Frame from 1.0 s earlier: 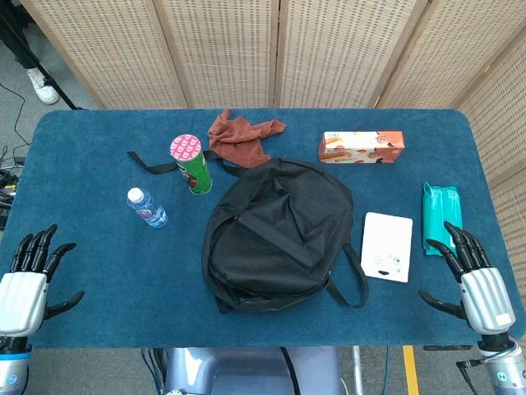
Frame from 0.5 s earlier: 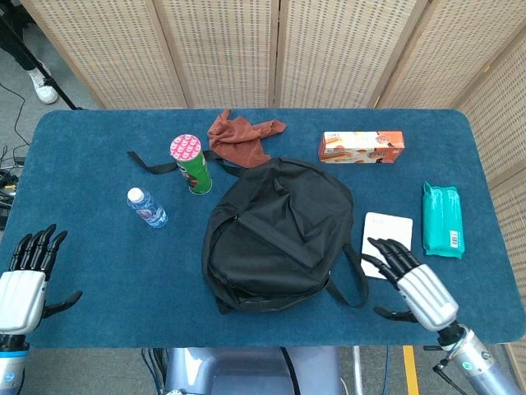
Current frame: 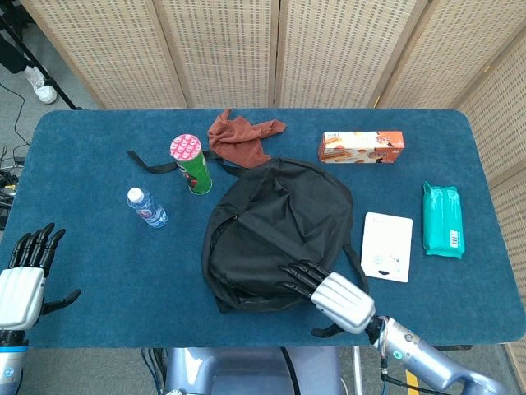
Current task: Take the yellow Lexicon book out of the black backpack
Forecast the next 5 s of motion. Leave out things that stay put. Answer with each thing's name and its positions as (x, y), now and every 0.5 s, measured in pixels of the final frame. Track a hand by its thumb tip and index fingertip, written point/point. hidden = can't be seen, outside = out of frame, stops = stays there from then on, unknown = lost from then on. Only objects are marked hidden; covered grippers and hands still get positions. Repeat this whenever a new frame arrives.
left robot hand: (81, 290)/(65, 230) (78, 288)/(61, 228) (74, 286)/(54, 225) (75, 287)/(56, 225) (100, 293)/(99, 233) (168, 307)/(193, 255) (216, 304)/(239, 258) (242, 275)/(254, 246) (257, 268)/(261, 237) (270, 263)/(270, 231) (275, 257)/(277, 225)
right robot hand: (311, 332)/(277, 284) (268, 305)/(244, 269) (250, 280)/(235, 255) (251, 267)/(246, 254) (252, 253)/(247, 239) (256, 240)/(251, 226) (254, 238)/(248, 225) (256, 235)/(251, 223) (255, 241)/(250, 228) stops

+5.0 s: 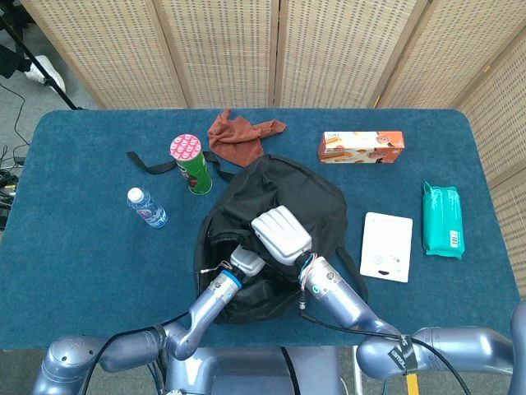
yellow and white Lexicon book: hidden hidden hidden hidden hidden hidden (265, 239) (245, 246) (189, 247) (117, 244) (105, 233)
left robot hand: (275, 257)/(277, 225) (277, 253)/(279, 224) (277, 251)/(277, 221) (276, 249)/(276, 220) (273, 248)/(273, 220) (265, 245)/(265, 222) (244, 245)/(251, 229) (210, 247)/(225, 232) (145, 247)/(167, 236) (86, 247)/(110, 232) (94, 241)/(99, 198)
right robot hand: (256, 241)/(251, 229) (257, 239)/(252, 227) (261, 237)/(256, 224) (265, 235)/(260, 223) (266, 234)/(261, 221) (276, 226)/(271, 213) (292, 216)/(287, 202) (300, 217)/(296, 202) (303, 224)/(298, 208) (302, 229)/(295, 210) (300, 235)/(291, 208)

